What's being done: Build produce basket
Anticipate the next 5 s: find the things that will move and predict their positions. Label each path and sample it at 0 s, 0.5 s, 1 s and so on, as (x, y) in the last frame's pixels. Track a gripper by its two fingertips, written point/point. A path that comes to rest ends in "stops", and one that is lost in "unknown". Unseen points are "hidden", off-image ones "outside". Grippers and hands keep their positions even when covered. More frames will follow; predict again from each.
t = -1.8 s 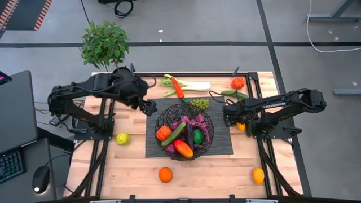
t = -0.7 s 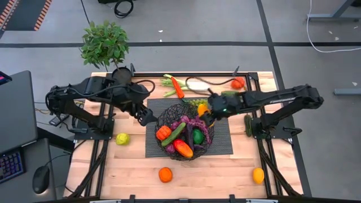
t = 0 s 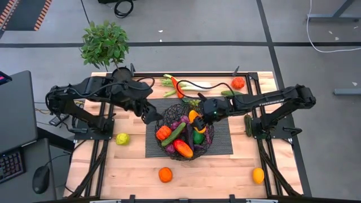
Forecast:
yellow mango: (197, 122) (198, 119) (197, 116) (196, 125) (197, 130) stops
robot's left gripper: (156, 109)/(164, 118) (158, 108)/(166, 117) (158, 108)/(166, 117) (158, 108)/(166, 117) (158, 109)/(166, 116) (160, 106)/(169, 112) (161, 97)/(171, 102) (161, 99)/(171, 103) (160, 99)/(171, 103) (156, 101)/(166, 106) (156, 101)/(166, 106)
robot's right gripper: (191, 125)/(196, 122) (191, 126)/(197, 122) (193, 120)/(198, 116) (191, 120)/(199, 114) (199, 110)/(208, 106) (215, 95)/(227, 90) (226, 98)/(233, 89) (231, 101)/(236, 92) (232, 98)/(237, 89) (231, 100)/(236, 91) (231, 104)/(234, 99)

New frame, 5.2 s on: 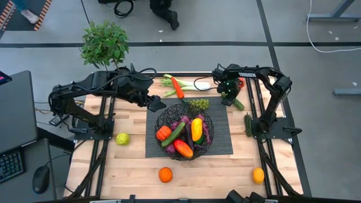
light green cucumber: (234, 101) (227, 95) (206, 104) (188, 118) (175, 127) (172, 125) stops
robot's left gripper: (156, 101)/(166, 106) (156, 100)/(166, 105) (155, 88)/(166, 93) (155, 87)/(166, 93) (156, 93)/(167, 100) (156, 96)/(166, 102) (156, 97)/(167, 103) (155, 98)/(167, 103) (155, 98)/(166, 103) (155, 98)/(166, 103) (155, 100)/(166, 107)
robot's right gripper: (232, 102)/(234, 99) (226, 96)/(228, 94) (204, 107)/(205, 105) (193, 119)/(198, 115) (216, 120)/(226, 114) (228, 120)/(238, 114) (237, 121)/(247, 117) (239, 124)/(249, 120) (239, 119)/(250, 117) (238, 120)/(248, 118) (240, 120)/(250, 115)

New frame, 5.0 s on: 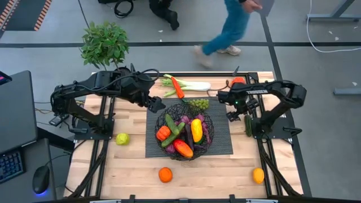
dark green cucumber: (248, 125) (248, 126) (248, 126) (234, 121) (218, 115) (201, 109) (193, 113) (186, 116) (185, 111) stops
robot's left gripper: (155, 100)/(166, 107) (153, 106)/(164, 113) (153, 104)/(164, 111) (153, 104)/(164, 111) (153, 103)/(164, 110) (149, 99)/(161, 105) (150, 99)/(162, 105) (135, 101)/(148, 109) (133, 115)/(144, 126) (121, 128)/(132, 139) (114, 133)/(125, 143)
robot's right gripper: (240, 120)/(250, 115) (245, 124)/(252, 116) (244, 124)/(249, 117) (246, 119)/(247, 117) (232, 106)/(234, 105) (204, 102)/(206, 101) (192, 113)/(193, 111) (190, 116)/(195, 110) (200, 118)/(206, 111) (211, 110)/(218, 103) (211, 110)/(217, 103)

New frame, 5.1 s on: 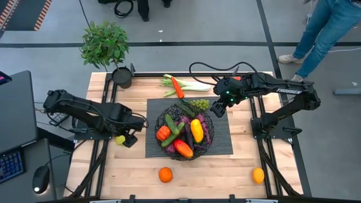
yellow mango: (197, 130) (197, 130) (197, 130) (197, 130) (197, 130) (197, 130) (197, 130) (197, 130) (201, 136) (199, 138) (197, 141)
green apple: (122, 139) (122, 139) (122, 139) (122, 139) (122, 139) (140, 130) (164, 114) (173, 110) (193, 113) stops
robot's left gripper: (116, 135)/(126, 145) (119, 130)/(123, 144) (120, 132)/(125, 145) (118, 134)/(123, 146) (118, 137)/(123, 146) (128, 137)/(135, 145) (160, 114)/(167, 122) (169, 110)/(177, 118) (176, 112)/(182, 123) (174, 117)/(180, 127) (177, 119)/(183, 128)
robot's right gripper: (211, 110)/(217, 103) (211, 110)/(217, 103) (211, 111)/(218, 104) (212, 112)/(219, 105) (212, 114)/(219, 107) (217, 111)/(223, 105) (219, 113)/(225, 107) (219, 114)/(226, 109) (223, 119)/(230, 114) (231, 140)/(240, 136) (238, 160)/(249, 155)

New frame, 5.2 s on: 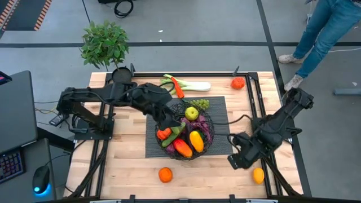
yellow lemon: (258, 175) (258, 175) hidden hidden hidden (258, 176) (259, 176) (259, 179) (256, 179) (235, 160) (214, 141)
robot's left gripper: (176, 115)/(181, 126) (173, 114)/(178, 125) (173, 118)/(178, 129) (172, 123)/(176, 134) (172, 125)/(175, 137) (172, 124)/(176, 136) (172, 124)/(176, 136) (172, 124)/(175, 136) (172, 124)/(175, 136) (171, 124)/(174, 136) (149, 132)/(152, 145)
robot's right gripper: (239, 165)/(251, 160) (248, 176)/(259, 169) (249, 177)/(261, 172) (254, 176)/(265, 170) (259, 182)/(269, 174) (254, 181)/(264, 175) (255, 178)/(264, 172) (255, 180)/(263, 175) (253, 180)/(260, 176) (226, 160)/(232, 158) (199, 128)/(205, 127)

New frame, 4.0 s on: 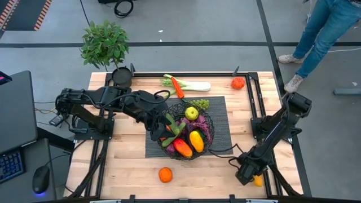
yellow lemon: (256, 179) (235, 160) (214, 141) (193, 122) (197, 121) stops
robot's left gripper: (172, 124)/(175, 136) (171, 124)/(174, 136) (149, 132)/(152, 145) (150, 129)/(153, 142) (149, 136)/(153, 151) (147, 147)/(155, 161) (152, 159)/(163, 170) (155, 169)/(168, 178) (159, 169)/(172, 177) (159, 173)/(173, 181) (159, 169)/(172, 177)
robot's right gripper: (253, 180)/(260, 176) (226, 160)/(232, 158) (199, 128)/(205, 127) (191, 123)/(200, 122) (196, 140)/(206, 140) (209, 161)/(218, 160) (229, 173)/(240, 170) (230, 172)/(240, 164) (229, 166)/(237, 157) stops

